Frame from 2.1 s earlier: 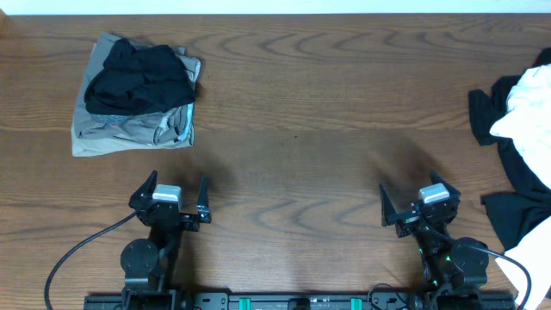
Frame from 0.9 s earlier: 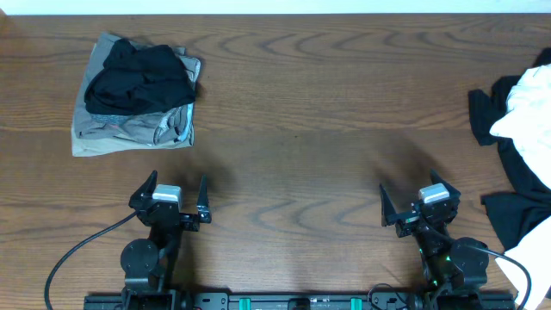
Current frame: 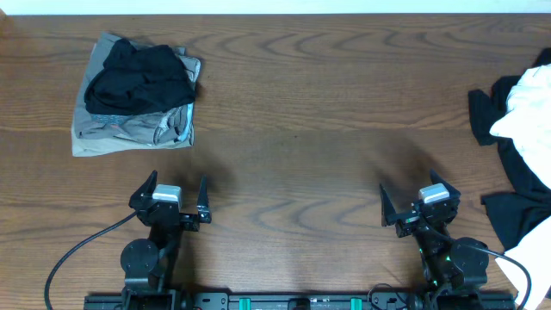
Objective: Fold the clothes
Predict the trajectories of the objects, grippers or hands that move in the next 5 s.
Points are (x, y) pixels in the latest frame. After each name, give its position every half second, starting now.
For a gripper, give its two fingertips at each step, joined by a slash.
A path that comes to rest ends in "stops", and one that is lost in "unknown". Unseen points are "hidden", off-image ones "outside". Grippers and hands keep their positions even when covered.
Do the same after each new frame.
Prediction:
robot's left gripper: (155, 173)/(202, 181) (155, 173)/(202, 181) (155, 173)/(202, 181) (159, 171)/(206, 182) (161, 165)/(208, 177) (158, 115)/(205, 118) (167, 112)/(211, 113) stops
robot's right gripper: (381, 185)/(427, 172) (381, 185)/(427, 172) (381, 185)/(427, 172) (381, 185)/(427, 172) (383, 176)/(428, 164) (383, 138)/(426, 138) (377, 96)/(416, 101) (484, 83)/(511, 103) (500, 110)/(516, 124) (509, 113)/(521, 123) (507, 121)/(516, 129)

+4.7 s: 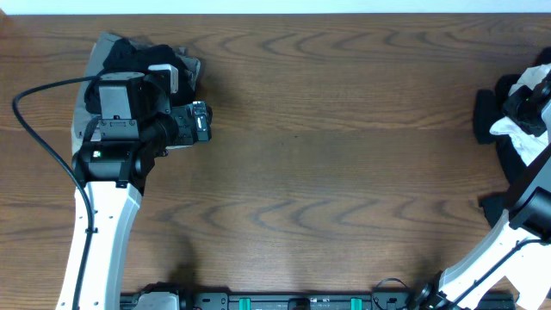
white T-shirt with robot print: (536, 162) (536, 162) (539, 162) (532, 160) (461, 144) (395, 132) (360, 129) (346, 127) (347, 126) (359, 113) (375, 96)
robot's left gripper: (167, 108)/(211, 109) (167, 108)/(211, 109) (167, 108)/(211, 109) (167, 108)/(211, 109) (165, 107)/(210, 108) (154, 111)/(202, 112) (183, 118)/(219, 119) (225, 128)/(257, 133) (226, 125)/(258, 131) (226, 124)/(258, 130) (240, 122)/(274, 131)
robot's right gripper: (513, 111)/(524, 120) (513, 127)/(513, 127) outside outside (417, 15)/(417, 15) (258, 108)/(272, 96) (353, 79)/(373, 80) (421, 130)/(447, 138) (435, 162)/(435, 162) (482, 53)/(484, 54) (443, 88)/(477, 102)

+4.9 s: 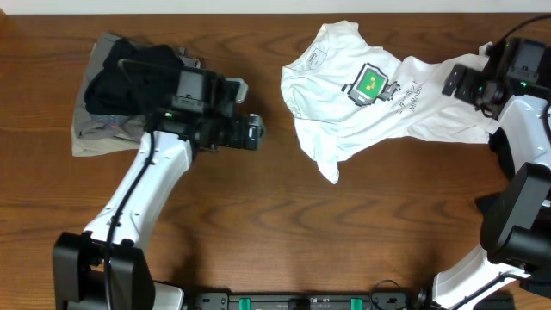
robot's left gripper: (232, 124)/(266, 132) (299, 129)/(326, 133) (301, 129)/(317, 129) (299, 137)/(313, 139) (313, 117)/(335, 130) (310, 122)/(326, 137) (312, 115)/(328, 132) (312, 133)/(314, 135) (296, 122)/(310, 136) (316, 117)/(333, 132) (315, 133)/(327, 144)
robot's right gripper: (447, 81)/(484, 96) (413, 103)/(441, 116) (399, 103)/(427, 114) stops

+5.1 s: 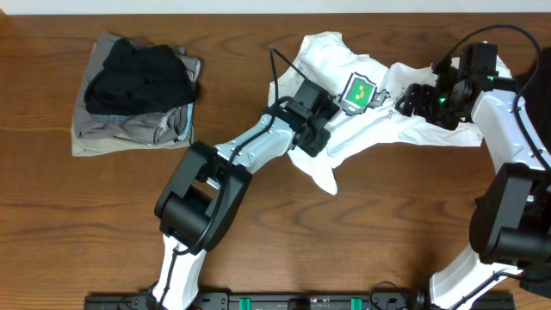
white T-shirt with robot print: (371, 104) (370, 108) (372, 102) (351, 105) (334, 108) (335, 108) (333, 107) (334, 115) (340, 137) (343, 149) (331, 131)
robot's left gripper: (316, 136)/(326, 145) (320, 145)/(322, 147) (255, 131)/(256, 132) (193, 127)/(194, 127) (194, 125)/(195, 125) (194, 125)/(195, 125) (185, 103)/(186, 103) (170, 84)/(172, 84) (116, 90)/(118, 91) (166, 50)/(167, 50) (165, 97)/(167, 98)
robot's right gripper: (396, 106)/(424, 116) (397, 106)/(425, 116) (398, 108)/(426, 118) (401, 121)/(428, 132) (405, 140)/(421, 148) (425, 151)/(425, 151) (476, 107)/(476, 107) (534, 75)/(534, 75) outside outside outside

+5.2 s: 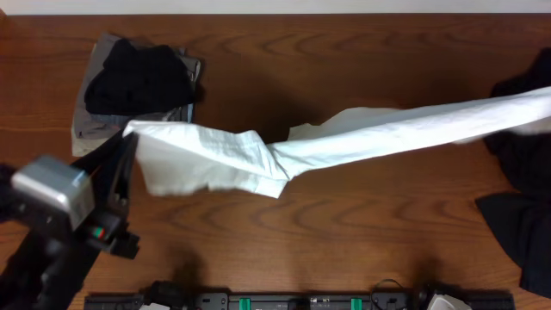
white T-shirt with robot print: (323, 145) (353, 138) (366, 56) (370, 43) (340, 91) (334, 118) stops
robot's left gripper: (136, 132)/(138, 133) (190, 17)/(192, 18) outside (224, 42)/(225, 42) (215, 99)/(216, 99) (208, 101)/(221, 106) (205, 83)/(237, 95) (232, 129)/(259, 135) (241, 167)/(260, 170) (238, 159)/(256, 163) (244, 183)/(245, 183)
robot's right gripper: outside outside outside (505, 45)/(505, 45) (466, 110)/(466, 110) (459, 115)/(477, 119) (462, 94)/(485, 102) (444, 115)/(465, 125) (442, 113)/(461, 124) stops

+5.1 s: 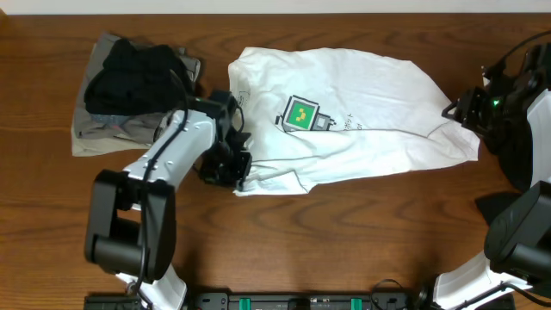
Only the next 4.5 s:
white T-shirt with robot print: (334, 120) (333, 123) (327, 127) (324, 132) (324, 133) (324, 133) (324, 133) (324, 133) (329, 137) (335, 141)
robot's left gripper: (240, 189)/(240, 189) (228, 183)/(229, 183) (214, 192)/(215, 192) (204, 184)/(206, 185) (203, 182)/(208, 182) (204, 178)/(209, 179) (201, 178)/(212, 179) (201, 176)/(214, 178) (202, 173)/(215, 174) (202, 171)/(215, 173)
robot's right gripper: (444, 114)/(461, 124) (448, 131)/(466, 141) (438, 161)/(456, 171) (434, 145)/(452, 156) (431, 162)/(431, 162) (449, 157)/(456, 163) (429, 182)/(445, 195) (441, 192)/(441, 193) (463, 201)/(463, 201) (472, 207)/(476, 210)

